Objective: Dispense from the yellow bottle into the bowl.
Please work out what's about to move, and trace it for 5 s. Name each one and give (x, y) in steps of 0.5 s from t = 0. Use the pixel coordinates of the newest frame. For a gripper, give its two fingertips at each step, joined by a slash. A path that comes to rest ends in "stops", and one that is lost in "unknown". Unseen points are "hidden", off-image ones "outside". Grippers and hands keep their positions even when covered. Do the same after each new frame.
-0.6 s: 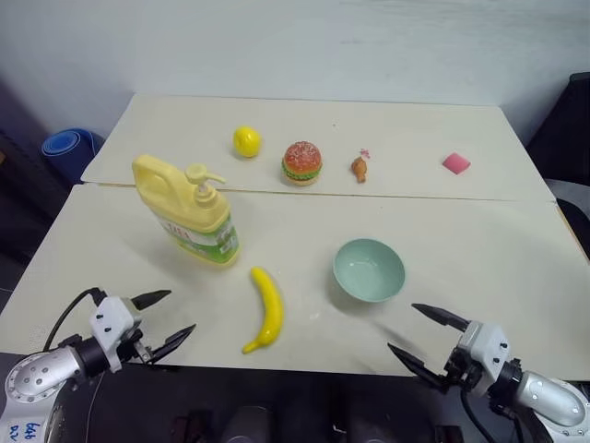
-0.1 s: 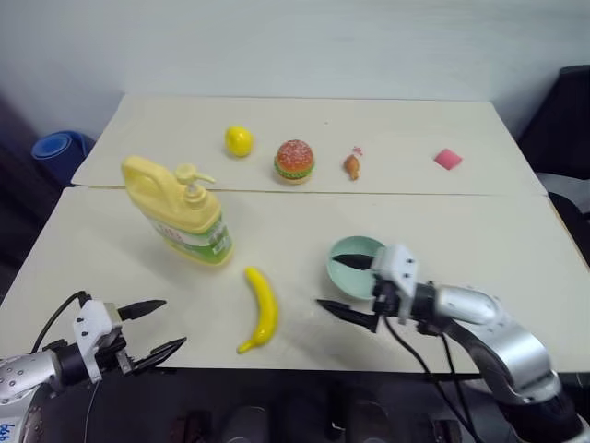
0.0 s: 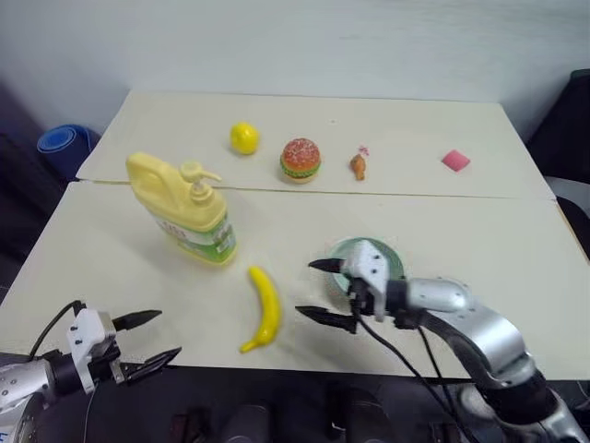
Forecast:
yellow banana: (266, 309) (271, 312) (288, 302) (365, 254) (459, 261) (453, 259) (448, 257) (442, 253) hidden hidden hidden
green bowl: (367, 269) (361, 267) (357, 266) (359, 268) (352, 264) (352, 261) (352, 258) (333, 251) (278, 218) (233, 193) (229, 196)
left gripper: (162, 312)/(182, 347) (158, 315)/(177, 350) (165, 313)/(183, 349) (220, 290)/(235, 333) (262, 268)/(276, 312) (238, 266)/(255, 306) (214, 265)/(235, 299) (171, 254)/(187, 274) (176, 193)/(186, 204) (181, 146)/(185, 149) (186, 155)/(191, 158)
right gripper: (308, 264)/(295, 307) (287, 280)/(274, 306) (282, 278)/(268, 291) (351, 222)/(336, 239) (448, 236)/(431, 254) (410, 250)/(395, 264) (371, 263)/(359, 274) (325, 271)/(316, 281) (276, 242)/(271, 254) (236, 219)/(234, 234) (234, 221)/(232, 238)

